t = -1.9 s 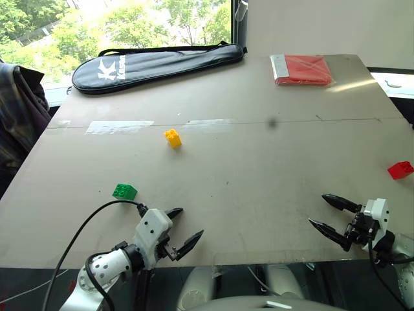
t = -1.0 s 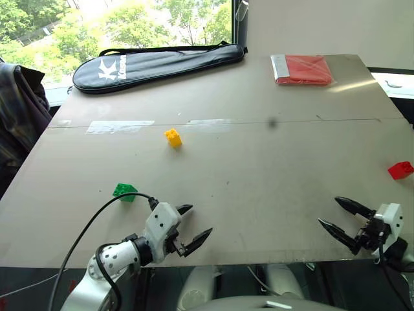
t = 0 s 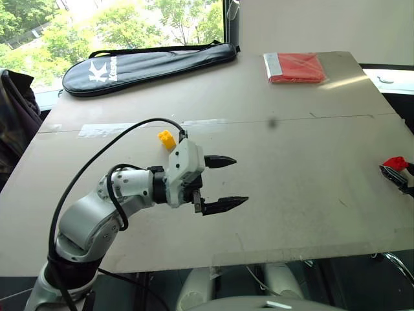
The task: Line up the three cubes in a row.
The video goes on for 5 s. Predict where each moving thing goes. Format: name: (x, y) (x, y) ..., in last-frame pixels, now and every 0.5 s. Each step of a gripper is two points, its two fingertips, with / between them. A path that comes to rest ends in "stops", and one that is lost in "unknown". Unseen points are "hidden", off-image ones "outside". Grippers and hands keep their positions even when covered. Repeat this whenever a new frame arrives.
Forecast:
red toy block: (395, 165) (393, 165) (296, 178) (284, 177) (277, 173) (278, 171) (278, 171) (278, 170) (278, 168) (280, 169) (282, 169)
left gripper: (237, 161)/(249, 198) (237, 162)/(247, 198) (224, 166)/(235, 200) (221, 167)/(231, 200) (217, 169)/(228, 201) (215, 169)/(226, 201) (213, 167)/(225, 198) (200, 167)/(217, 193) (186, 167)/(208, 187) (131, 186)/(165, 193) (107, 194)/(143, 194)
right gripper: (400, 160)/(380, 166) (396, 162)/(383, 167) (299, 174)/(287, 182) (286, 170)/(280, 184) (278, 164)/(275, 181) (277, 160)/(280, 184) (281, 154)/(283, 180) (287, 145)/(286, 172) (294, 135)/(290, 163) (308, 171)/(304, 202) (309, 178)/(307, 216)

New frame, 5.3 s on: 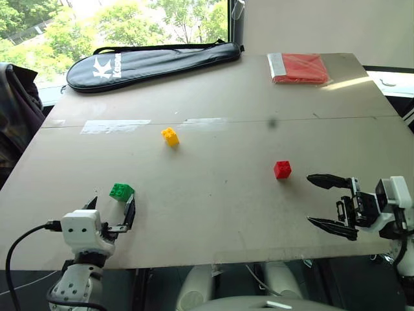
green toy block: (122, 192) (123, 192) (161, 183) (229, 170) (252, 170) (256, 170) (257, 169) (256, 168) (254, 169) stops
left gripper: (97, 196)/(133, 193) (111, 191)/(139, 189) (156, 181)/(170, 184) (228, 164)/(235, 178) (252, 164)/(257, 178) (255, 165)/(260, 178) (256, 163)/(261, 176) (256, 161)/(261, 176) (255, 159)/(260, 177) (253, 157)/(258, 178) (235, 152)/(245, 170)
right gripper: (307, 178)/(307, 218) (301, 177)/(300, 217) (307, 175)/(303, 214) (321, 176)/(313, 209) (328, 181)/(316, 211) (327, 180)/(313, 208) (327, 180)/(312, 208) (326, 180)/(311, 209) (325, 181)/(311, 209) (324, 181)/(310, 209) (323, 177)/(309, 205)

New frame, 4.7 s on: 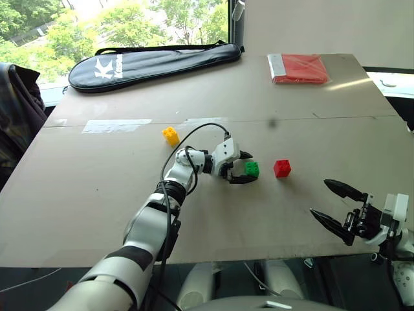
yellow toy block: (171, 136) (172, 136) (174, 136) (175, 135) (174, 134) (174, 132) (176, 132) (178, 131) (210, 156) (228, 171) (227, 173)
left gripper: (253, 157)/(258, 178) (223, 149)/(236, 165) (194, 142)/(213, 152) (165, 137)/(190, 141) (164, 135)/(190, 138) (163, 133)/(191, 134) (166, 130)/(191, 133) (171, 128)/(187, 131) (207, 152)/(216, 162) (227, 165)/(234, 180) (228, 166)/(233, 183)
right gripper: (324, 181)/(310, 209) (322, 175)/(308, 203) (320, 168)/(307, 197) (320, 159)/(307, 189) (321, 161)/(308, 190) (323, 164)/(309, 191) (322, 163)/(308, 191) (323, 164)/(308, 193) (321, 169)/(308, 199) (319, 175)/(307, 206) (317, 178)/(305, 209)

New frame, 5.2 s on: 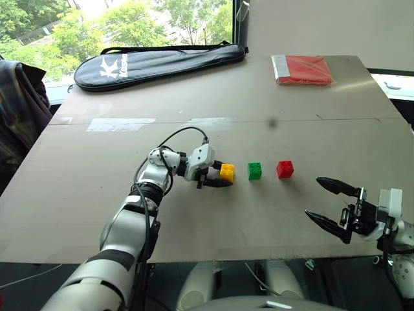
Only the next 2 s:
left gripper: (228, 166)/(233, 184) (231, 163)/(234, 184) (229, 156)/(233, 176) (226, 142)/(230, 164) (202, 187)/(211, 207)
right gripper: (316, 179)/(305, 210) (316, 178)/(305, 210) (316, 178)/(305, 210) (316, 179)/(305, 211) (320, 192)/(307, 217)

